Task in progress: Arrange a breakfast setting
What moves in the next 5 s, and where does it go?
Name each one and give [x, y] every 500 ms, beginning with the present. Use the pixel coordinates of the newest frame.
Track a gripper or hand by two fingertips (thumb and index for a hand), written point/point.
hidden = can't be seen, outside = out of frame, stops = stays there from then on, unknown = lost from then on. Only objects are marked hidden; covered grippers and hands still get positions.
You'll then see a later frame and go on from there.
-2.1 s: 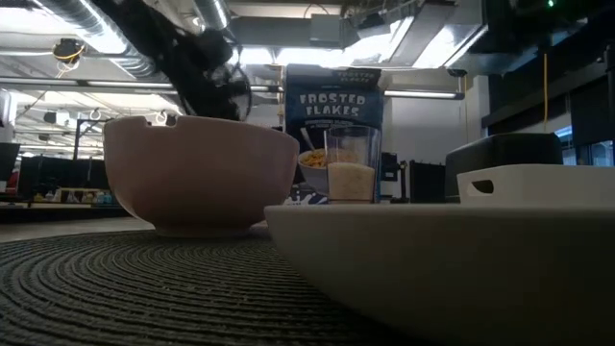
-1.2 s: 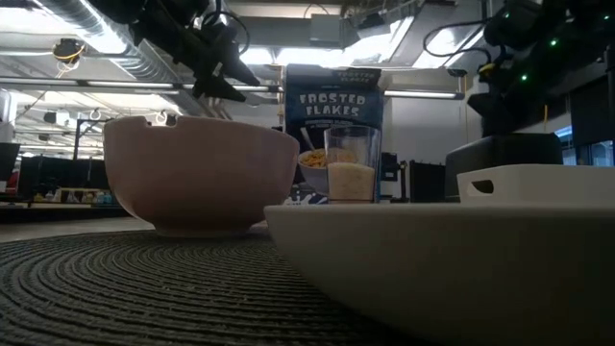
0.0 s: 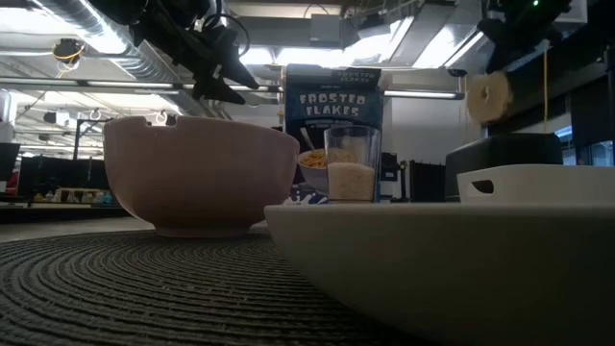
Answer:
bagel half: [489, 97] [467, 72] [454, 52] [475, 18] [560, 0] [601, 78] [605, 159] hidden hidden hidden hidden
white plate: [500, 267] [500, 267] [500, 267] [500, 267] [500, 267] [505, 268] [513, 270] stops
robot's left gripper: [245, 100]/[256, 86] [245, 100]/[256, 86] [245, 100]/[256, 86] [242, 104]/[253, 90] [236, 112]/[246, 99] stops
robot's right gripper: [488, 65]/[488, 65] [465, 37]/[465, 37] [447, 9]/[447, 9] outside outside outside outside outside [448, 63]/[442, 98] [469, 114]/[450, 136] [402, 178]/[383, 190]

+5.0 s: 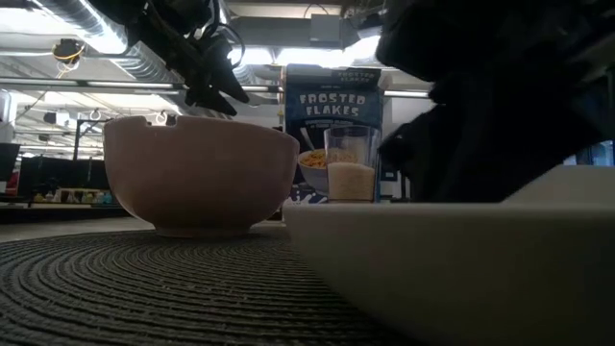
white plate: [516, 270] [503, 265] [495, 263] stops
robot's right gripper: [409, 177]/[389, 190] [375, 201]/[363, 206] [379, 197]/[365, 204] [428, 78]/[423, 80] [547, 73]/[558, 86] [596, 125]/[573, 131] [586, 146]/[569, 151] [599, 148]/[578, 158] outside/[583, 180] [604, 177]/[573, 183] [561, 151]/[539, 159]

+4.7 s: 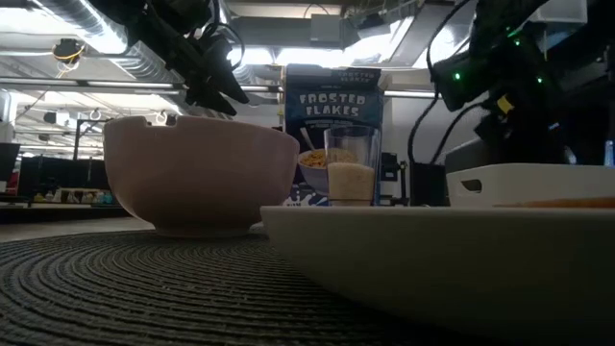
red and yellow apple: hidden [525, 146] [443, 80] [408, 67] [374, 54] [386, 95] [415, 126] [420, 146] [409, 158] [400, 161] [399, 161]
robot's left gripper: [236, 112]/[245, 100] [236, 112]/[245, 100] [236, 112]/[245, 100] [234, 114]/[243, 102] [230, 118]/[240, 106] [216, 128]/[225, 120] stops
robot's right gripper: [595, 168]/[564, 175] [537, 120]/[519, 134] [458, 41]/[444, 75] outside/[398, 49] outside/[357, 43] [408, 2]/[361, 69] [443, 29]/[388, 92] [454, 66]/[391, 121] [440, 57]/[374, 126] [491, 59]/[415, 127] [443, 41]/[408, 85]

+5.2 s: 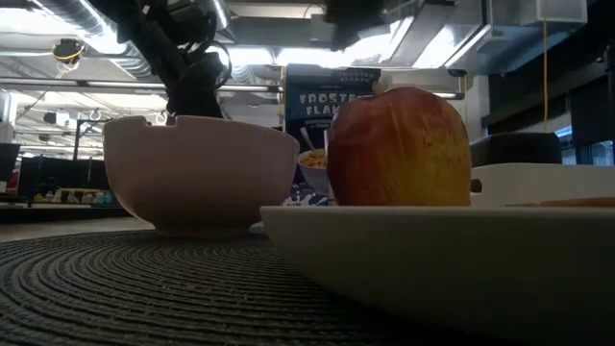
bystander's hand: outside outside [63, 84]/[90, 92] [71, 89]/[87, 91] [75, 110]/[80, 102] outside outside outside [13, 94]/[21, 92] outside outside
robot's left gripper: [213, 131]/[222, 122] [172, 84]/[177, 42] outside outside outside stops
robot's right gripper: [322, 4]/[331, 39] [308, 31]/[302, 38] [319, 6]/[306, 16] outside/[318, 10] outside/[326, 9] outside stops

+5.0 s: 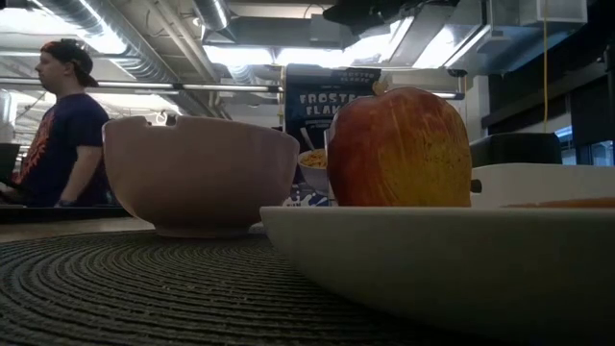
robot's right gripper: outside/[320, 1] outside/[320, 1] outside/[320, 1] outside/[320, 1] outside/[319, 4] outside/[319, 4] outside/[321, 7] outside/[321, 11] outside/[321, 12] outside/[323, 16] [334, 1]/[323, 17]

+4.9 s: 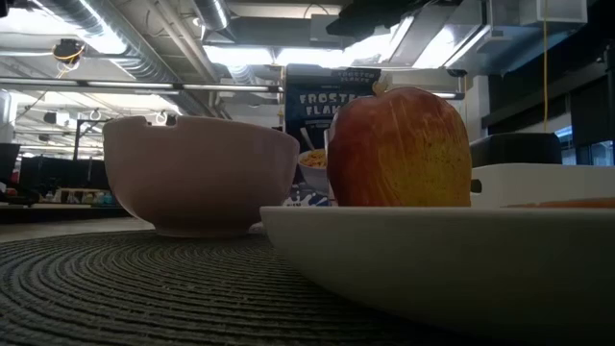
robot's right gripper: [334, 1]/[323, 17] [334, 1]/[323, 17] [334, 1]/[323, 16] [334, 2]/[322, 16] [331, 3]/[320, 16] outside/[319, 9] outside outside outside outside outside

